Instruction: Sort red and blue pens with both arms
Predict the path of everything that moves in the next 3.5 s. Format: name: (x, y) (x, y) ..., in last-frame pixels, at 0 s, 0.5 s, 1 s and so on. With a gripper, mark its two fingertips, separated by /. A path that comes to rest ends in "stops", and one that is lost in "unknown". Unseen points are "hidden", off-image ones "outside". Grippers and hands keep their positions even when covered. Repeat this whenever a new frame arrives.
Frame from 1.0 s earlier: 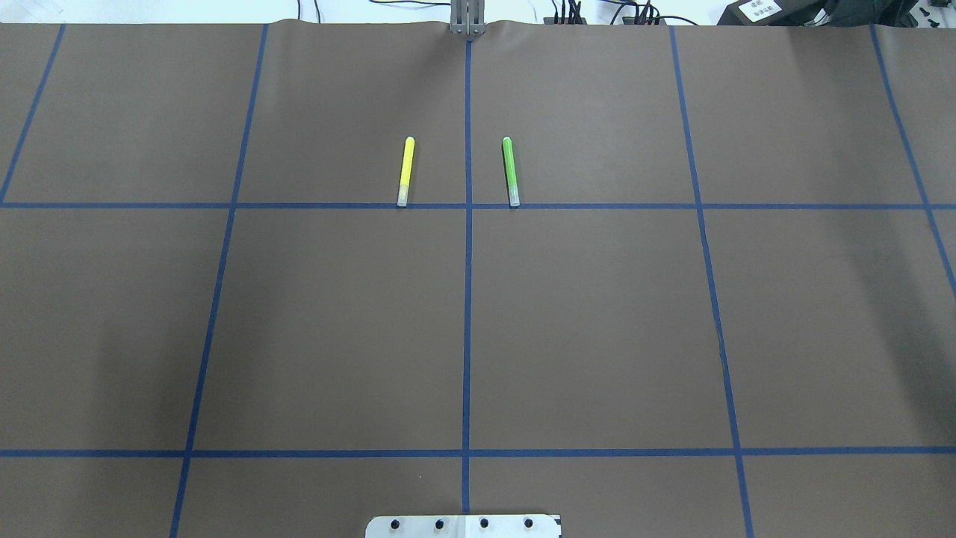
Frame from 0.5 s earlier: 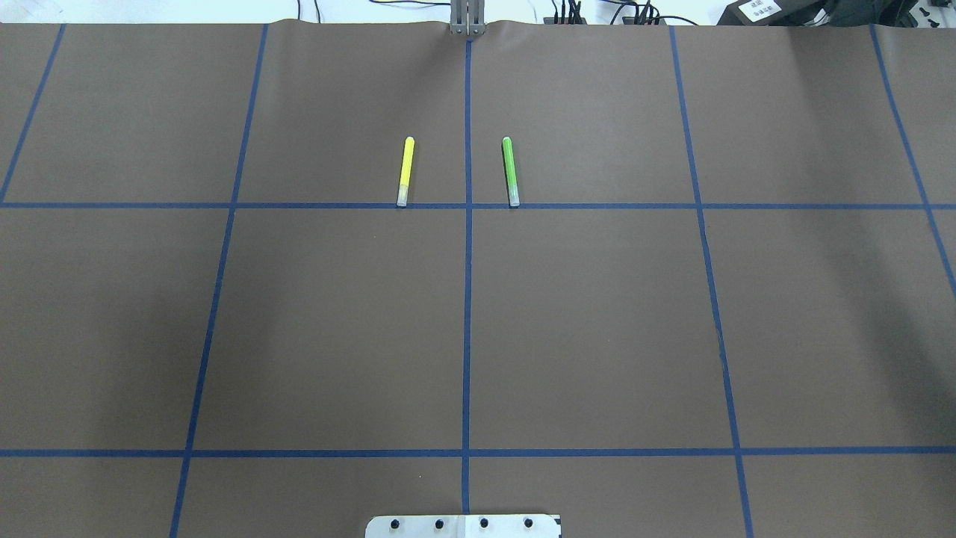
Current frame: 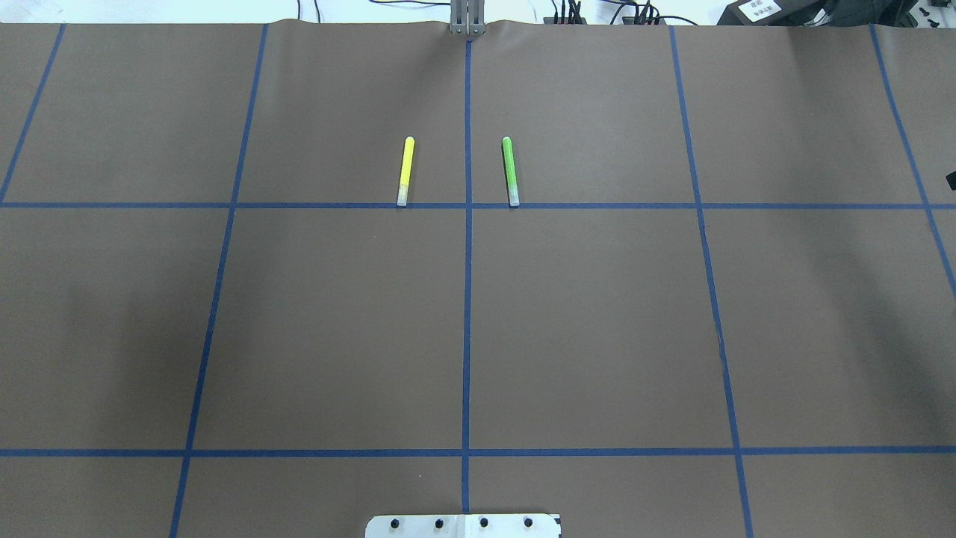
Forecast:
robot's right gripper: (953, 183)/outside outside outside outside outside outside stops

